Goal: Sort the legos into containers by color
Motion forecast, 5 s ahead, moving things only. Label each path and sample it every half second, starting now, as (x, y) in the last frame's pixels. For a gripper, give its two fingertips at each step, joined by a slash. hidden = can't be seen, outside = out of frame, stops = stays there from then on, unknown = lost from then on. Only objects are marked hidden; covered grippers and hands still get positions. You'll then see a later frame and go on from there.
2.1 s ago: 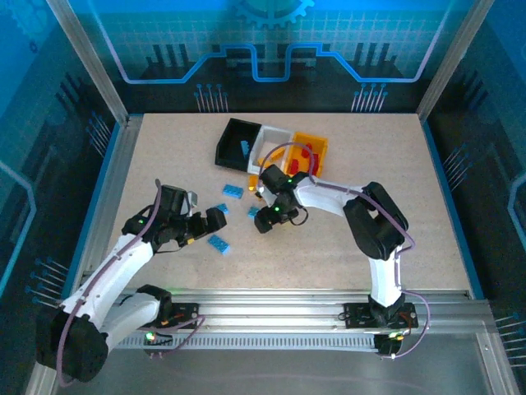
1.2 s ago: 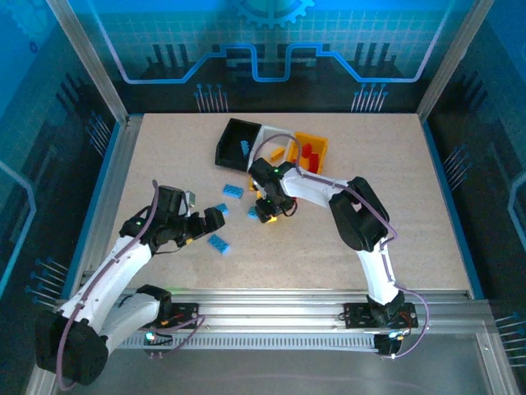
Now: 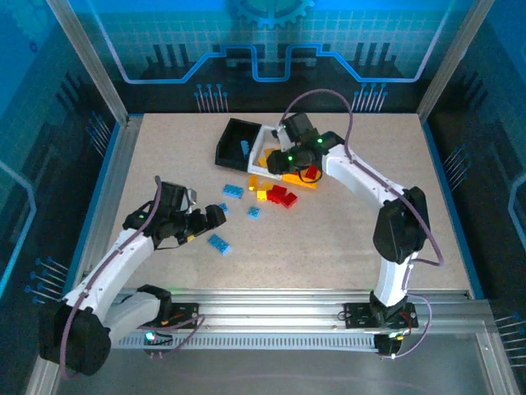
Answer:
long blue lego brick: (218, 211) (218, 211) (218, 211) (218, 211) (218, 211) (217, 211) (216, 211) (217, 210) (226, 161) (235, 154) (234, 156)
robot's left gripper: (199, 232)/(222, 220) (197, 227)/(220, 212) (198, 217)/(222, 199) (197, 219)/(222, 206) (196, 222)/(222, 212) (206, 213)/(232, 205) (205, 217)/(227, 210) (208, 215)/(224, 210) (217, 163)/(233, 156) (225, 156)/(242, 147) (217, 178)/(242, 168)
robot's right gripper: (271, 167)/(278, 166) (267, 145)/(274, 145) (264, 141)/(276, 143) (261, 152)/(276, 150) (268, 183)/(292, 172) (280, 183)/(306, 171) (283, 188)/(306, 177) (287, 190)/(312, 180) (315, 181)/(343, 184) (317, 195)/(345, 198) (299, 213)/(323, 214)

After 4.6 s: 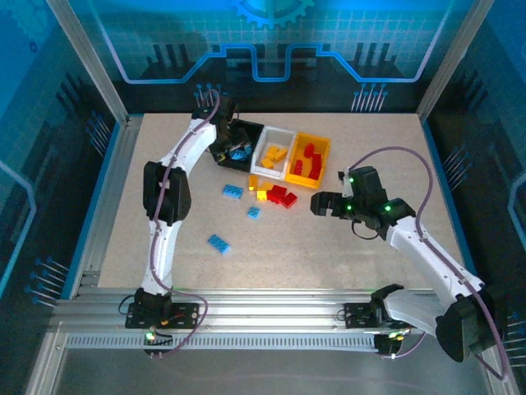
small blue lego brick: (254, 212) (254, 212) (254, 212) (254, 212) (256, 214) (251, 207) (238, 160) hidden (238, 142) stops
robot's left gripper: (224, 157)/(243, 146) (211, 188)/(237, 178) (181, 213)/(209, 200) (169, 234)/(198, 220) (166, 239)/(196, 225) (173, 240)/(201, 227) (201, 258)/(220, 234) (204, 264)/(216, 237) (205, 258)/(217, 231) (205, 253)/(220, 228) (208, 249)/(222, 231)
robot's right gripper: (315, 202)/(342, 205) (286, 213)/(310, 212) (251, 212)/(270, 215) (247, 206)/(263, 211) (253, 211)/(262, 213) (248, 204)/(256, 206) (235, 153)/(243, 155) (236, 133)/(243, 134) (235, 127)/(250, 129) (241, 128)/(260, 127) (266, 176)/(282, 175)

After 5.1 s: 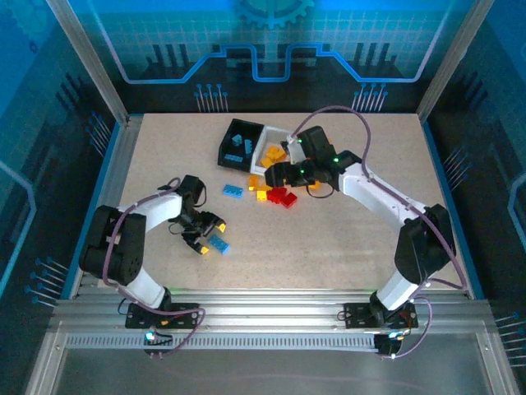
long blue lego brick: (219, 244) (225, 236) (231, 217) (240, 152) (236, 142) hidden hidden hidden hidden hidden hidden
robot's left gripper: (208, 249)/(222, 232) (210, 249)/(217, 241) (224, 221)/(230, 214) (233, 140)/(238, 132) (233, 145)/(238, 133) (229, 143)/(240, 128) (226, 160)/(252, 162) (223, 176)/(249, 183) (221, 184)/(246, 189) (221, 189)/(243, 193) (224, 193)/(240, 195)
robot's right gripper: (267, 179)/(284, 178) (271, 178)/(289, 178) (300, 163)/(325, 170) (300, 174)/(325, 183) (299, 180)/(325, 187) (293, 181)/(318, 187) (292, 179)/(317, 185) (296, 182)/(322, 187) (298, 187)/(324, 192) stops

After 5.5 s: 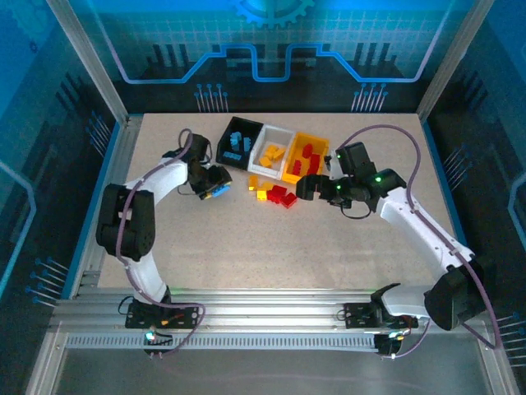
long blue lego brick: (219, 190) (236, 158) (241, 141) (241, 146) stops
red lego brick: (288, 200) (288, 200) (288, 200) (288, 200) (288, 200) (289, 201) (291, 202) (294, 204) (297, 205) (298, 206) (301, 204)
robot's left gripper: (214, 193)/(228, 184) (236, 158)/(242, 142) (240, 152)/(245, 132) (240, 156)/(248, 131) (219, 166)/(234, 144) (207, 197)/(223, 176) (203, 200)/(219, 178) (202, 204)/(218, 182) (202, 206)/(217, 184) (201, 208)/(216, 186) (198, 209)/(214, 187)
robot's right gripper: (299, 192)/(325, 198) (299, 193)/(325, 200) (303, 197)/(329, 204) (297, 201)/(320, 205) (288, 196)/(305, 204) (285, 190)/(301, 198) (283, 199)/(298, 205) (290, 209)/(303, 214) (293, 209)/(311, 215) (290, 204)/(306, 208) (297, 205)/(305, 207)

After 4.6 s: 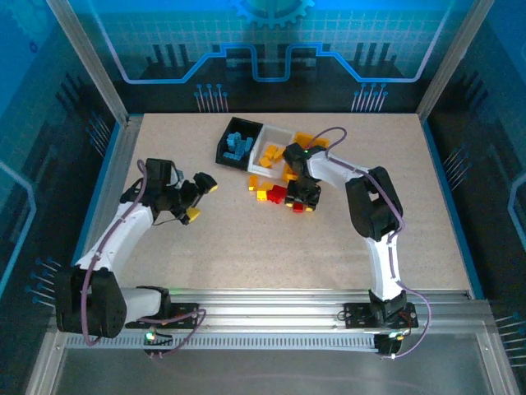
red lego brick: (298, 206) (302, 203) (305, 156) (305, 160) (305, 163) hidden hidden hidden hidden hidden hidden
red lego brick: (274, 197) (274, 197) (274, 197) (274, 197) (274, 197) (274, 197) (274, 197) (276, 198) (278, 198) (284, 202) (291, 207)
robot's left gripper: (199, 210)/(215, 188) (198, 209)/(214, 187) (213, 206)/(234, 191) (214, 222)/(238, 209) (217, 217)/(241, 205) (219, 209)/(243, 199) (204, 211)/(228, 198) (199, 213)/(223, 199) (198, 215)/(222, 201) stops
robot's right gripper: (292, 205)/(306, 209) (298, 203)/(306, 205) (300, 154)/(307, 157) (301, 154)/(310, 158) (297, 155)/(314, 160) (262, 193)/(289, 201) (262, 186)/(284, 197) (267, 189)/(286, 198) (270, 190)/(286, 198) (281, 205)/(299, 213) (283, 206)/(301, 213)

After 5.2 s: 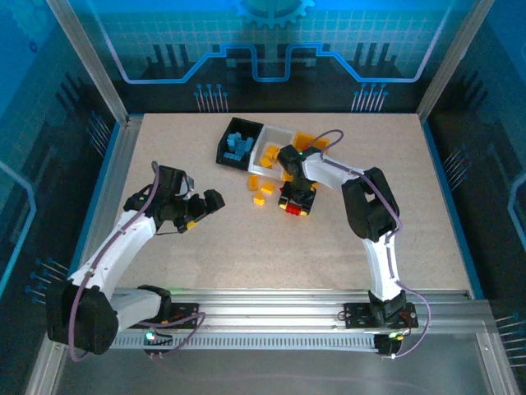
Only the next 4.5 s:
red lego brick: (293, 209) (290, 205) (296, 154) (300, 158) (303, 166) (305, 172) stops
robot's left gripper: (198, 220)/(221, 206) (202, 221)/(225, 207) (215, 219)/(240, 210) (214, 219)/(239, 210) (225, 213)/(251, 207) (248, 198)/(271, 201) (249, 201)/(267, 204) (252, 202)/(263, 205) (252, 207)/(260, 208) (257, 165)/(265, 163)
robot's right gripper: (286, 208)/(300, 213) (282, 201)/(294, 206) (289, 146)/(301, 152) (294, 156)/(308, 163) (298, 145)/(316, 155) (333, 177)/(350, 188) (336, 182)/(351, 194) (334, 185)/(348, 197) (326, 183)/(341, 194) (324, 194)/(339, 204)

